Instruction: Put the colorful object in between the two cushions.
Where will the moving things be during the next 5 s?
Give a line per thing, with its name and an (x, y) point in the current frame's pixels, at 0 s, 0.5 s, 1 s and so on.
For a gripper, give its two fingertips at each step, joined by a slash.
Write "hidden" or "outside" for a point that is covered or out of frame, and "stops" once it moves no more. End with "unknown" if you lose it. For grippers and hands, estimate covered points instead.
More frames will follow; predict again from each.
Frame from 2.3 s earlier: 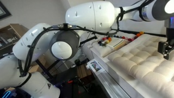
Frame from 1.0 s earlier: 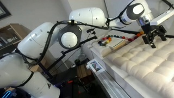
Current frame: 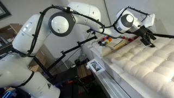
large cream tufted cushion: (150, 60) (150, 60) (150, 60) (150, 60) (150, 60) (150, 60) (151, 61) (154, 63) (155, 64) stops
gripper: (155, 40)/(154, 47) (147, 39)/(147, 46) (133, 40)/(134, 47) (123, 46)/(124, 52) (123, 47)/(124, 53) (124, 48)/(124, 54) (125, 50)/(126, 56) (134, 53)/(133, 60) (141, 55)/(138, 63) (140, 55)/(138, 63) (137, 51)/(136, 58)

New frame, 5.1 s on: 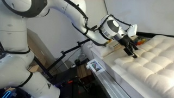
gripper: (137, 50)/(136, 57) (135, 49)/(135, 56) (126, 44)/(127, 51) (127, 47)/(128, 54) (133, 49)/(133, 56) (131, 48)/(131, 55) (132, 45)/(132, 51) (131, 42)/(131, 49) (129, 36)/(129, 43) (131, 34)/(131, 41) (128, 37)/(130, 44)

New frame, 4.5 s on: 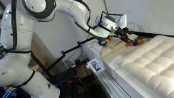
gripper: (131, 34)/(132, 41) (128, 37)/(130, 44) (125, 34)/(129, 40) (128, 33)/(132, 38) (134, 38)/(138, 44) (129, 38)/(134, 44) (127, 37)/(132, 42) (122, 34)/(127, 38) (125, 35)/(130, 39) (129, 36)/(134, 41) (130, 37)/(135, 42)

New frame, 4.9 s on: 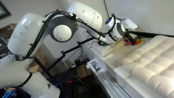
colorful felt ball garland: (122, 40) (122, 40) (122, 40) (122, 40) (122, 40) (122, 40) (122, 40) (122, 39) (121, 38) (120, 36) (120, 35)
gripper: (130, 37)/(135, 42) (131, 37)/(136, 42) (130, 36)/(135, 41) (130, 36)/(135, 41) (131, 37)/(136, 42) (135, 39)/(137, 42) (136, 40)/(137, 41) (134, 37)/(135, 37) (132, 29)/(133, 30) (128, 21)/(130, 22) (127, 23)/(128, 24)

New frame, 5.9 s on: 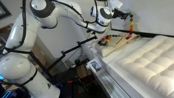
colorful felt ball garland: (120, 33) (123, 30) (130, 31) (137, 35) (136, 35) (130, 35) (133, 42) (135, 48) (137, 50) (139, 51) (140, 52)
gripper: (126, 14)/(127, 15) outside outside outside (158, 1)/(159, 3) outside outside outside outside outside outside

